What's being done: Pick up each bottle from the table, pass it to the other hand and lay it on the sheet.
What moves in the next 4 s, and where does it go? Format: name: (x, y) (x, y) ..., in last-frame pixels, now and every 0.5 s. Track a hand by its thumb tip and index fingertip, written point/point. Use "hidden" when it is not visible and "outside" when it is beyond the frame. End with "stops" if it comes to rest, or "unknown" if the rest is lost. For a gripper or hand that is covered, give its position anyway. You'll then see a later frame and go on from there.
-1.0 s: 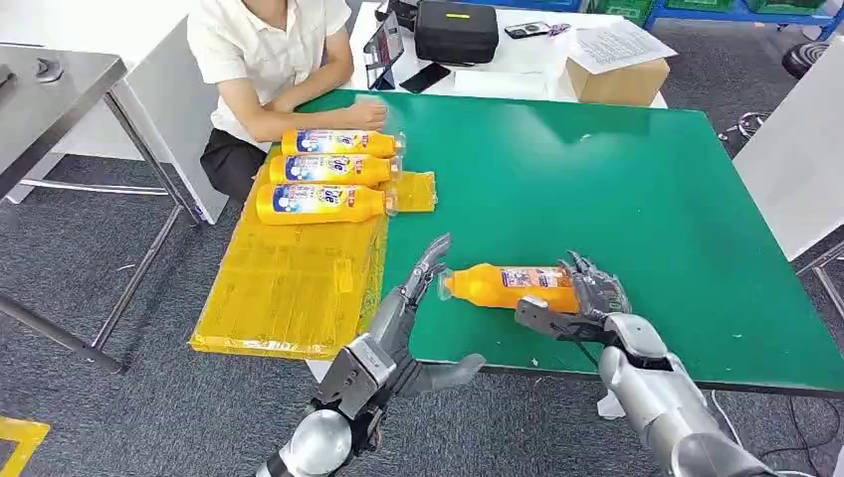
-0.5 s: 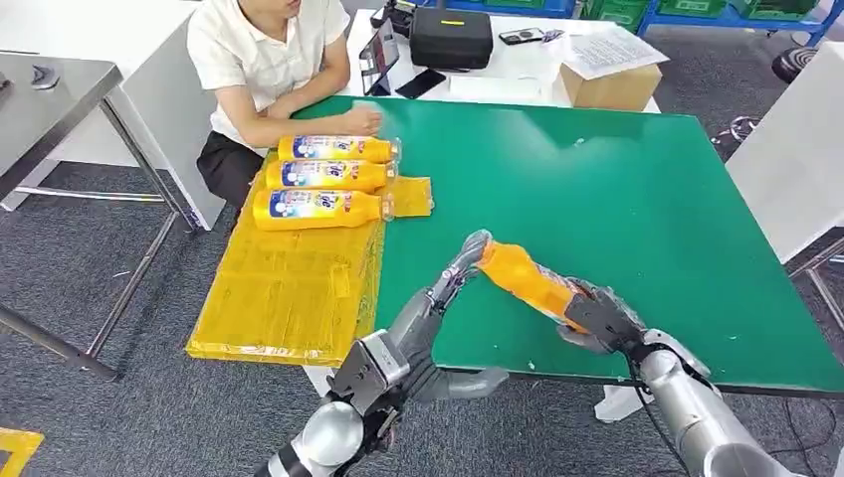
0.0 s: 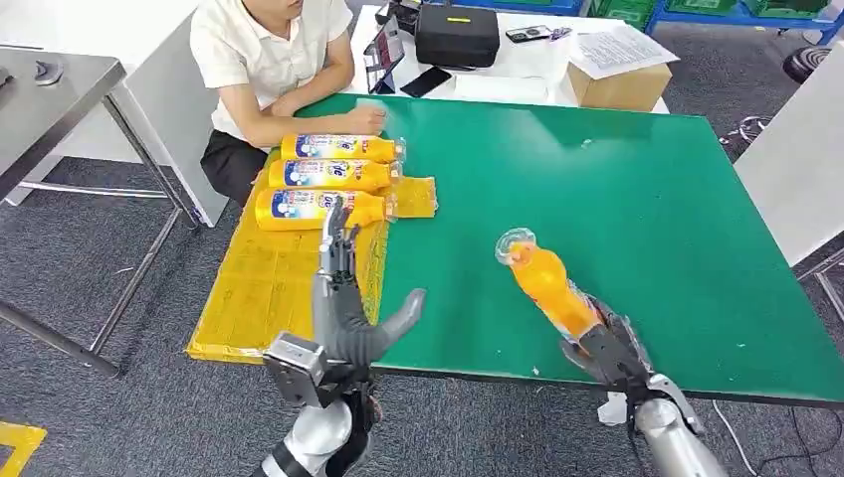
orange juice bottle: (551, 290) (524, 328) (476, 308) (430, 310) (409, 313) (400, 307) (379, 308) (324, 313) (314, 310)
left robot hand: (421, 293)/(340, 199) (394, 337)/(331, 260) (425, 358)/(376, 276) (445, 361)/(403, 276) (443, 343)/(410, 271) (434, 323)/(415, 274) (419, 325)/(392, 275) (371, 318)/(337, 271) (347, 327)/(337, 277)
right robot hand: (563, 345)/(584, 295) (527, 380)/(551, 325) (490, 357)/(510, 296) (454, 355)/(464, 292) (434, 359)/(439, 295) (423, 361)/(431, 294) (448, 339)/(482, 265) (588, 319)/(660, 256) (676, 317)/(750, 260)

